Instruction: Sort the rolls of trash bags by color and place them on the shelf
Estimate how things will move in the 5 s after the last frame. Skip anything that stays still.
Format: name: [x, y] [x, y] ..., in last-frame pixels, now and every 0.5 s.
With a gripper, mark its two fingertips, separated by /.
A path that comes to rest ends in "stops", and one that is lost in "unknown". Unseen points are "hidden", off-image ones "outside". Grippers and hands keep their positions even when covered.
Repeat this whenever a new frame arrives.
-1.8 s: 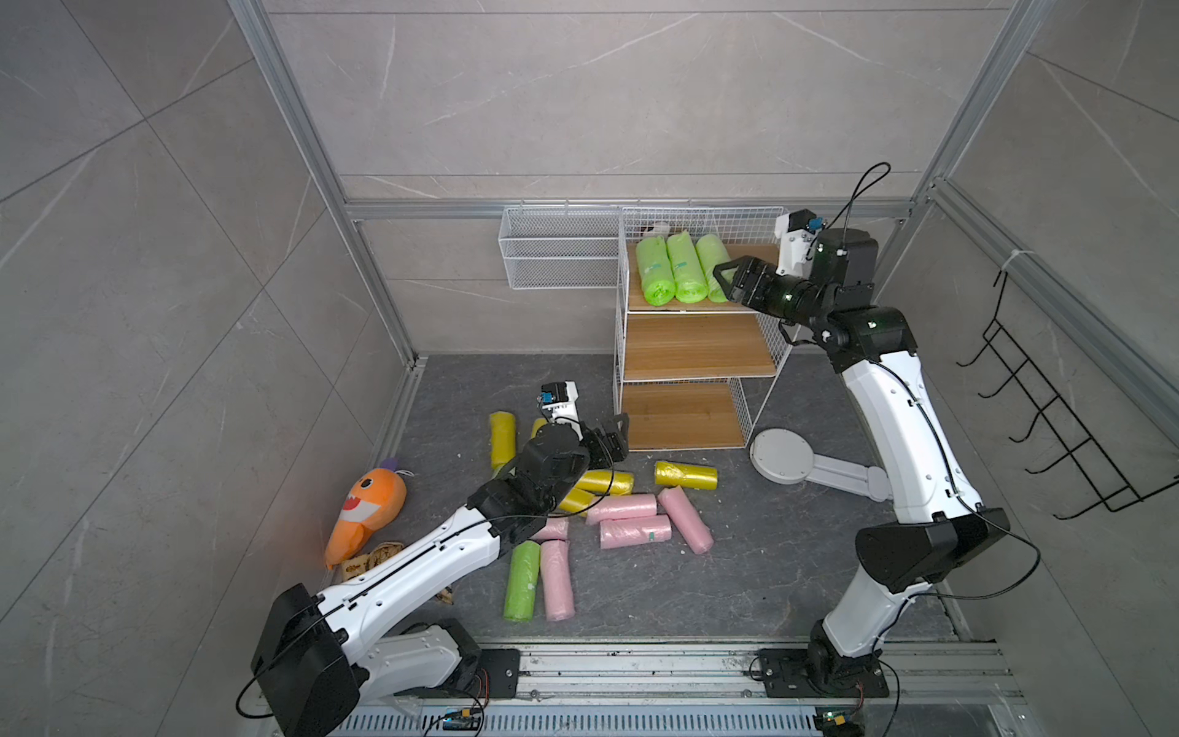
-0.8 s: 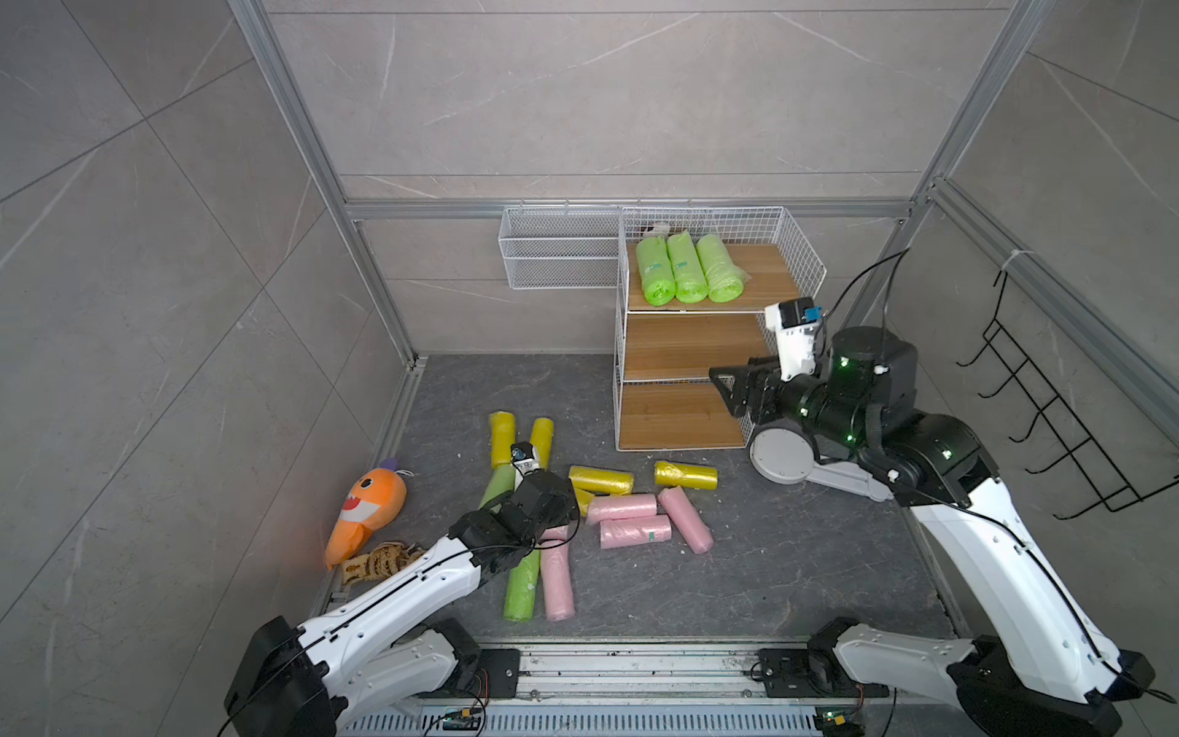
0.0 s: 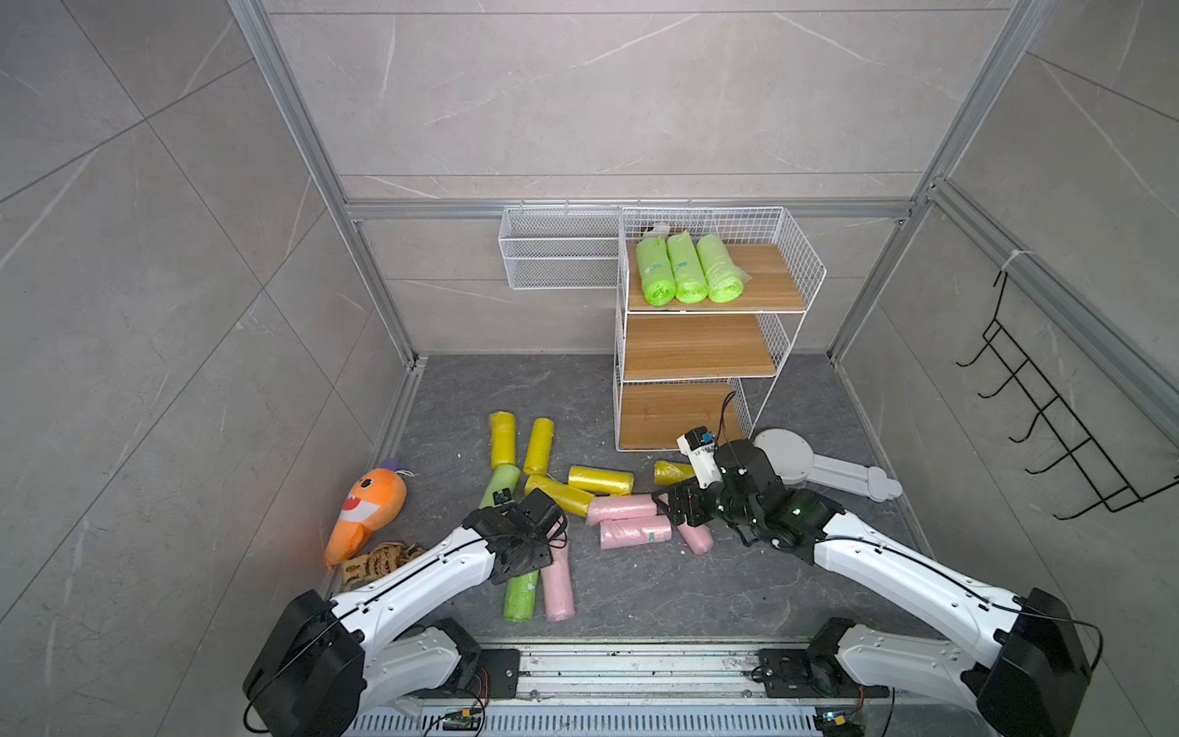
green trash bag roll: [521, 580] [525, 582] [520, 571] [553, 499] [581, 453] [588, 445] [592, 443] [608, 438] [658, 384] [726, 314] [784, 251]
robot's left gripper: [506, 565]/[538, 553] [507, 562]/[534, 553] [505, 550]/[522, 542] [528, 474]/[540, 464] [560, 433]/[565, 423] [568, 431]/[570, 420] [571, 427]/[572, 417] [569, 436]/[573, 408] [542, 427]/[570, 408] [591, 408]/[626, 410] [601, 411]/[637, 415]
robot's right gripper: [653, 496]/[683, 485] [649, 493]/[679, 482] [650, 492]/[680, 482] [626, 480]/[650, 471] [601, 467]/[624, 463] [597, 449]/[616, 446] [597, 447]/[608, 445] [610, 449]/[621, 448] [672, 391]/[686, 385] [747, 310]/[771, 306] [783, 265]/[810, 265]

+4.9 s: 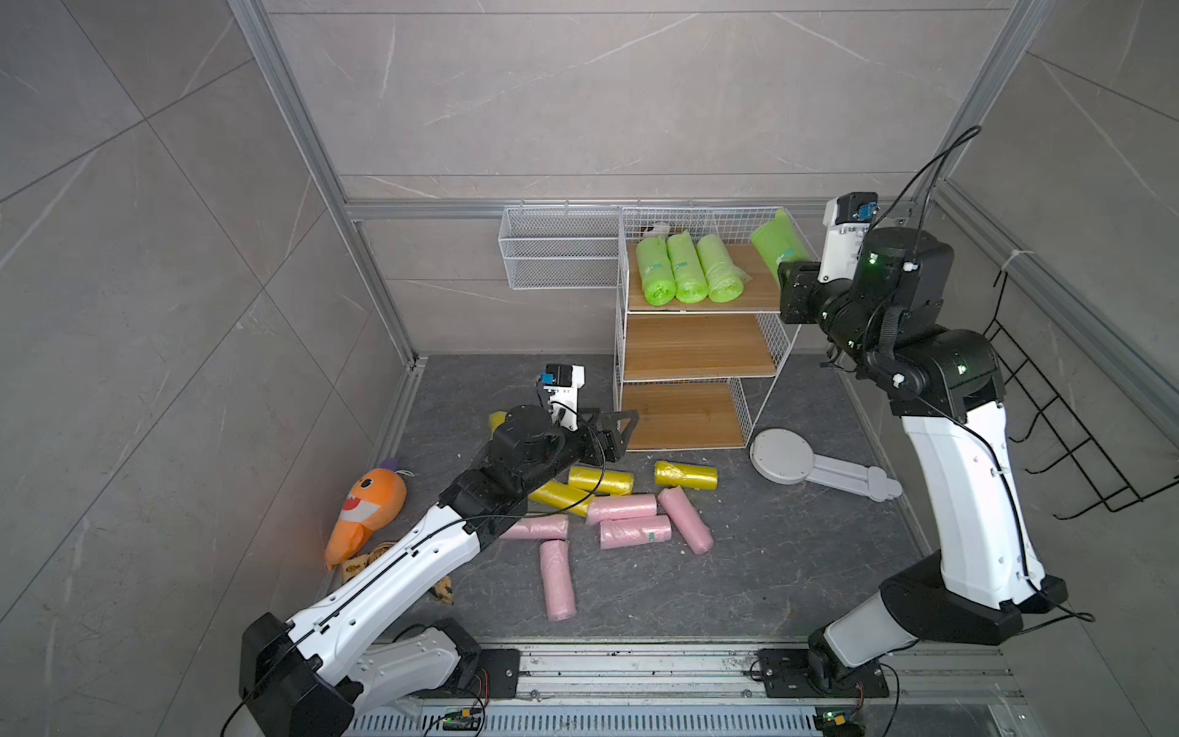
green trash bag roll: [785, 252] [772, 252] [760, 259] [752, 264] stops
robot's left gripper: [601, 411]/[637, 415] [604, 413]/[640, 418] [606, 415]/[642, 421] [606, 401]/[644, 413] [605, 373]/[645, 392] [599, 386]/[639, 402] [589, 419]/[630, 428] [584, 421]/[626, 427] [545, 448]/[587, 445] [477, 480]/[519, 466] [477, 480]/[519, 479]
robot's right gripper: [782, 268]/[809, 267] [772, 261]/[797, 262] [755, 265]/[779, 265] [747, 270]/[773, 271] [742, 271]/[773, 272] [752, 259]/[792, 260] [757, 316]/[786, 314] [744, 291]/[763, 289] [746, 318]/[776, 315] [702, 410]/[731, 400] [675, 462]/[699, 454]

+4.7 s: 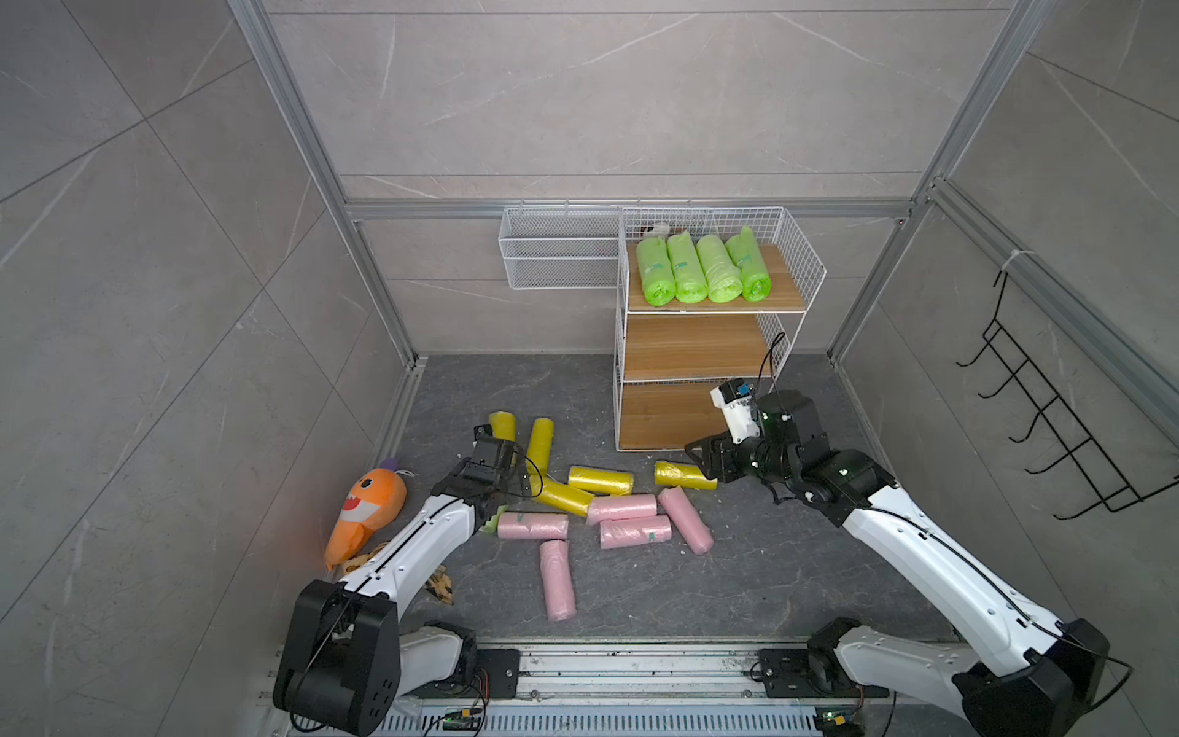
light green trash bag roll: [496, 497] [496, 497] [496, 497] [493, 496] [504, 463] [524, 417] [546, 383] [570, 370] [593, 356] [623, 332] [663, 302]
robot's left gripper: [476, 488]/[519, 480] [475, 484]/[515, 490] [491, 481]/[523, 488] [497, 483]/[514, 486] [493, 441]/[510, 442] [525, 396]/[537, 391] [549, 356]/[554, 348] [574, 338]/[576, 329] [580, 332]/[579, 323] [578, 335]/[576, 318] [570, 342]/[587, 317]
robot's right gripper: [686, 448]/[713, 439] [672, 462]/[695, 454] [671, 462]/[695, 454] [676, 470]/[701, 464] [681, 459]/[707, 456] [678, 444]/[703, 443] [654, 401]/[676, 399] [621, 387]/[642, 382] [599, 382]/[617, 378] [605, 376]/[615, 374] [676, 319]/[689, 319]

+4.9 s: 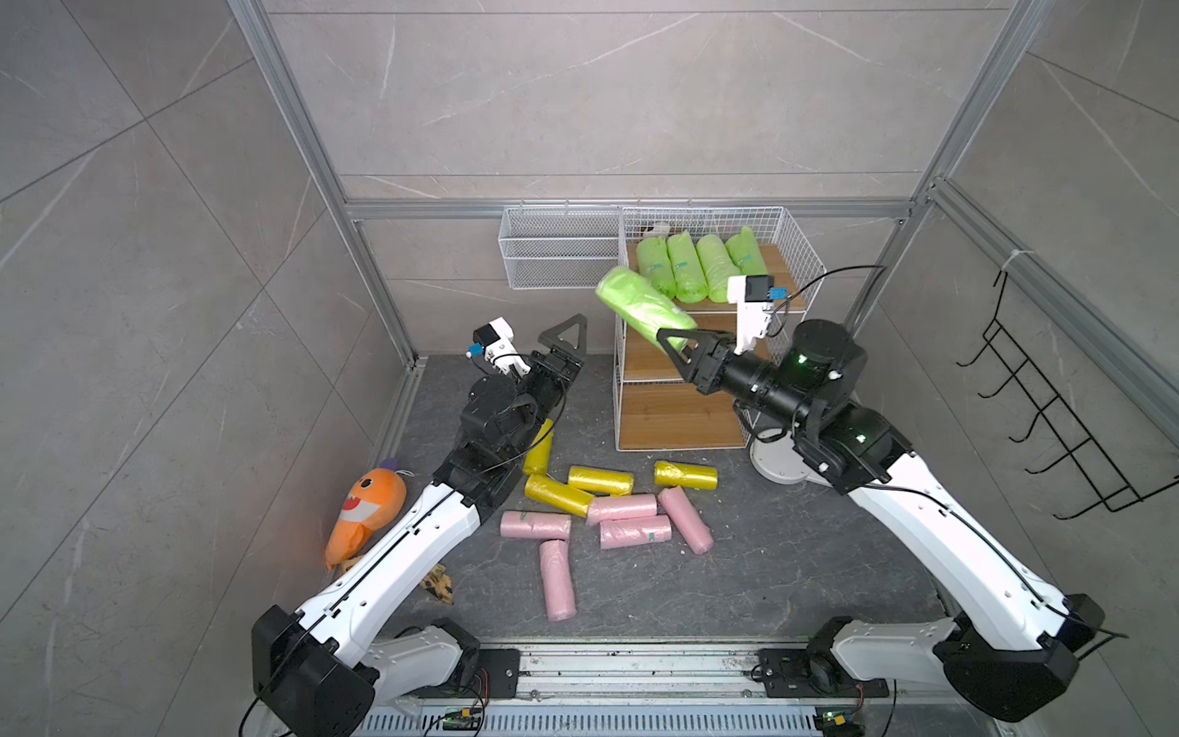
light green trash bag roll: [648, 310] [756, 249] [805, 234] [797, 248] [785, 260] stops
robot's left gripper: [572, 344]/[585, 318] [587, 333]/[621, 320] [596, 341]/[630, 332] [598, 342]/[632, 333] [598, 350]/[632, 341] [600, 352]/[634, 343] [600, 355]/[633, 346] [598, 363]/[633, 355] [597, 366]/[633, 358] [583, 406]/[621, 400] [503, 431]/[539, 417]
robot's right gripper: [659, 333]/[672, 332] [779, 250]/[800, 251] [810, 248]/[835, 250] [789, 262]/[812, 264] [783, 269]/[806, 270] [773, 273]/[804, 275] [786, 265]/[819, 268] [779, 285]/[797, 286] [773, 272]/[789, 273] [762, 284]/[791, 284] [693, 418]/[721, 406]

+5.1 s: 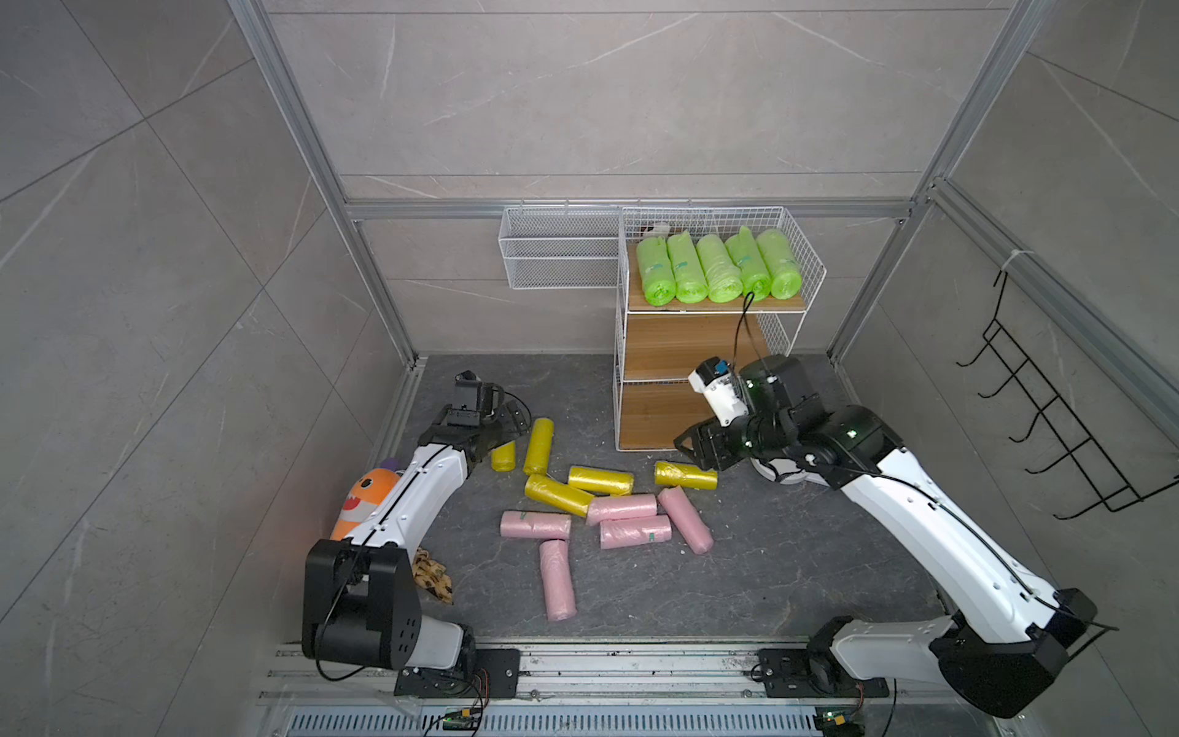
yellow trash bag roll: [503, 440] [503, 440] [503, 439] [503, 426] [534, 434] [560, 441] [570, 441] [588, 440] [627, 422] [674, 398] [663, 373]
robot's left gripper: [487, 435]/[523, 418] [481, 430]/[517, 422] [493, 427]/[513, 424] [488, 405]/[502, 399] [525, 420]/[531, 409] [545, 423]/[546, 412] [548, 421]/[548, 410] [547, 429]/[549, 402] [528, 423]/[551, 399] [533, 427]/[560, 406] [538, 428]/[564, 408]
robot's right gripper: [676, 443]/[703, 430] [638, 481]/[662, 469] [634, 480]/[657, 471] [618, 470]/[641, 464] [581, 463]/[608, 455] [574, 459]/[605, 452] [572, 455]/[588, 451] [590, 456]/[602, 451] [655, 452]/[670, 448] [679, 414]/[697, 411] [663, 386]/[682, 385]

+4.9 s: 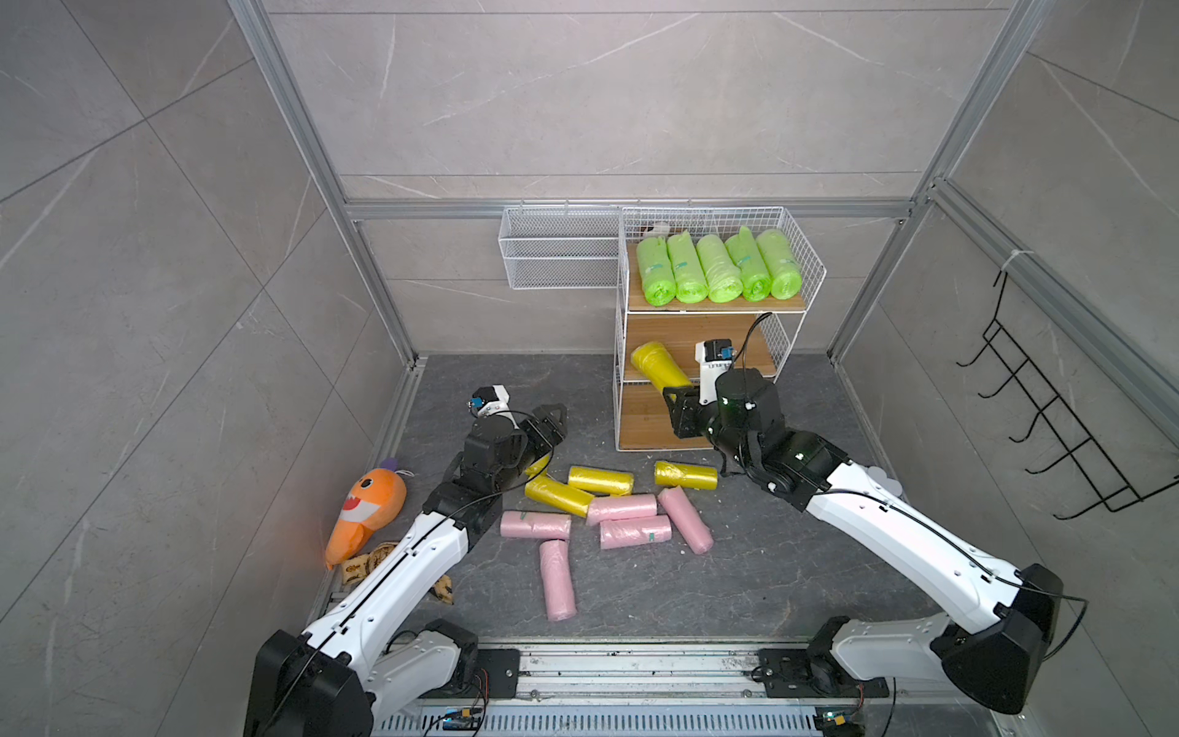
yellow trash bag roll: [665, 376] [654, 361] [643, 350] stops
yellow trash bag roll: [538, 446] [538, 446] [538, 446] [538, 446] [538, 446] [538, 446] [538, 446] [537, 443] [536, 439] [554, 420] [581, 418]
robot's left gripper: [537, 428]/[564, 408] [540, 429]/[567, 410] [543, 430]/[569, 411] [541, 432]/[568, 413] [542, 431]/[569, 413] [535, 449]/[569, 435] [523, 432]/[557, 426] [530, 425]/[559, 425] [534, 427]/[551, 427] [535, 370]/[549, 361] [568, 402]/[572, 389]
robot's right gripper: [666, 391]/[684, 389] [652, 378]/[670, 377] [640, 367]/[658, 367] [629, 358]/[653, 361] [629, 356]/[660, 360] [652, 392]/[685, 390] [653, 445]/[686, 435] [653, 453]/[686, 443] [653, 454]/[687, 444] [627, 447]/[658, 438] [592, 439]/[622, 429]

